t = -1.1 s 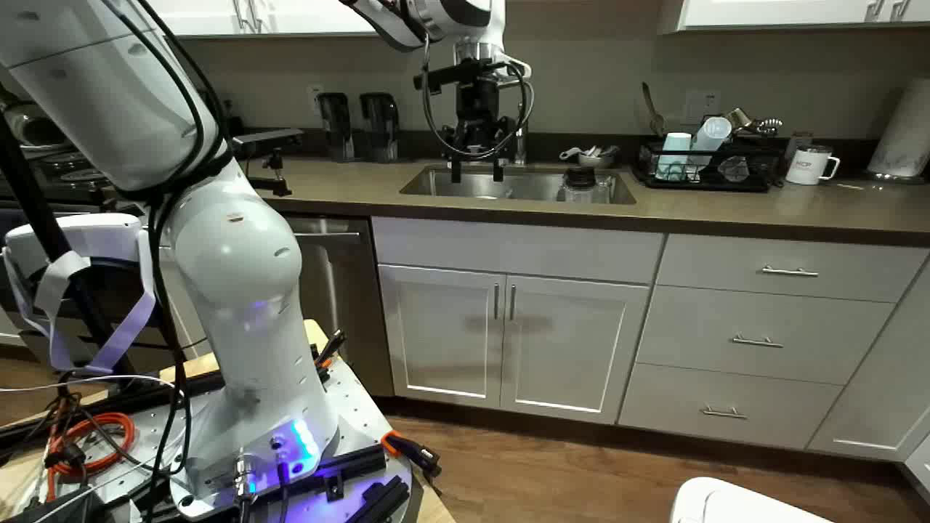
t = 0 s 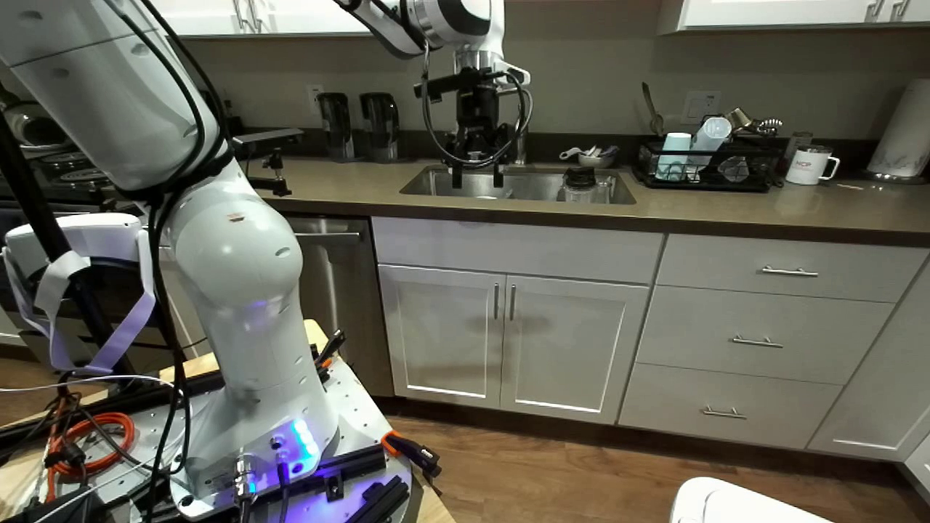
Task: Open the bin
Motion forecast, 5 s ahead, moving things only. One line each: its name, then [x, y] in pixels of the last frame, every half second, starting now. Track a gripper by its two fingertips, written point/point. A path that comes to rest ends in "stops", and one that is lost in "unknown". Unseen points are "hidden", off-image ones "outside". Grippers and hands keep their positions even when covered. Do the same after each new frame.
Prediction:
gripper: [497, 188]/[460, 189] [505, 255]/[479, 251] [564, 285]/[547, 281] [638, 293]/[625, 288] [679, 346]/[677, 338] [668, 381]/[685, 378] [656, 387]/[666, 383] [709, 430]/[697, 412] [728, 456]/[710, 429] [713, 481]/[686, 445] [680, 495]/[650, 451]

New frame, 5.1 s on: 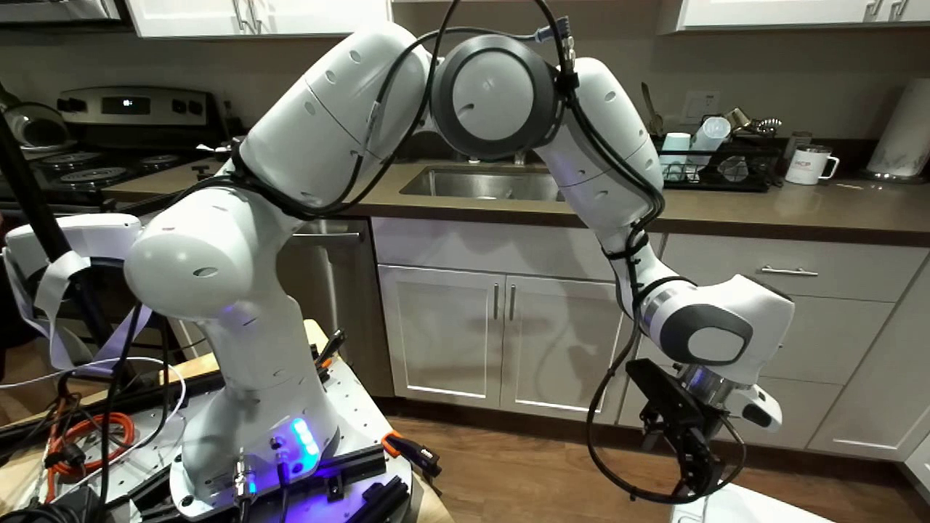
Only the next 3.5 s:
white bin lid: [748, 511] [748, 511] [748, 511] [750, 513] [798, 504] [856, 491] hidden hidden
gripper: [676, 498]/[645, 452] [665, 522]/[632, 473] [654, 513]/[620, 469] [682, 517]/[640, 475] outside/[640, 498] outside/[638, 494] [701, 495]/[655, 460] [686, 438]/[644, 409]

